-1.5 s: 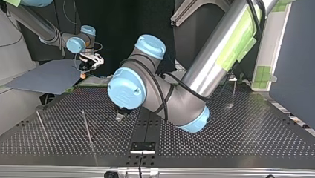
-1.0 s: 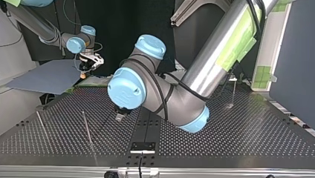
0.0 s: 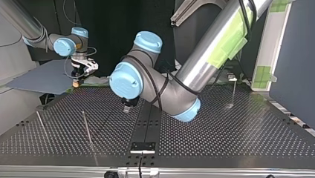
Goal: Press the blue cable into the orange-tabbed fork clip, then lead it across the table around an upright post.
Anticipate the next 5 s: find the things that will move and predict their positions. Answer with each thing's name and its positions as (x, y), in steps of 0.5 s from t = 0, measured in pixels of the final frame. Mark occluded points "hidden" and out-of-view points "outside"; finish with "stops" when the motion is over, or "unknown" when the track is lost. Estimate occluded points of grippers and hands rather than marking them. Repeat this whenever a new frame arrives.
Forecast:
blue cable: (127, 102) (126, 101) (125, 100) (123, 99) (120, 100) (117, 100) (110, 98) (105, 98) (103, 97) (102, 98) (104, 101)
robot's left gripper: (128, 107) (131, 102) (131, 102) (131, 102) (129, 103) (124, 102) (111, 97) (104, 96) (98, 94) (91, 99) (95, 105)
robot's right gripper: (78, 83) (76, 91) (67, 96) (56, 97) (51, 102) (49, 106) (50, 109) (49, 110) (53, 110) (55, 110) (60, 109)

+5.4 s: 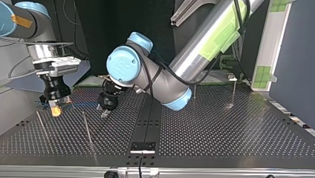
blue cable: (106, 104) (110, 107) (118, 117) (116, 118) (114, 122) (113, 126) (113, 126) (116, 121) (119, 120) stops
robot's left gripper: (102, 113) (113, 117) (120, 127) (116, 129) (114, 130) (109, 138) (110, 137) (113, 127) (116, 128) stops
robot's right gripper: (61, 109) (61, 109) (56, 111) (52, 117) (44, 126) (44, 128) (42, 127) (50, 124) (73, 110) (79, 101) (83, 91)

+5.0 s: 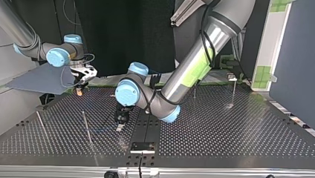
blue cable: (117, 119) (117, 118) (116, 117) (116, 117) (116, 115) (117, 113) (117, 112) (117, 110) (118, 108) stops
robot's left gripper: (118, 127) (121, 125) (128, 123) (128, 123) (128, 123) (128, 123) (129, 123) (128, 119) (130, 114) (130, 109) (129, 104)
robot's right gripper: (83, 91) (85, 86) (87, 79) (86, 76) (88, 71) (90, 65) (92, 63) stops

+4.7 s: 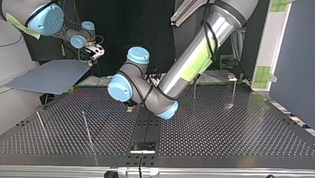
robot's left gripper: (130, 106) (125, 101) (113, 102) (94, 103) (95, 106) (96, 106) (101, 108) (101, 108) (103, 107) stops

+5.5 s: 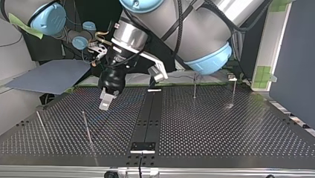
robot's left gripper: (104, 103) (112, 95) (124, 91) (136, 83) (142, 74) (148, 65) (155, 55) (162, 45) stops

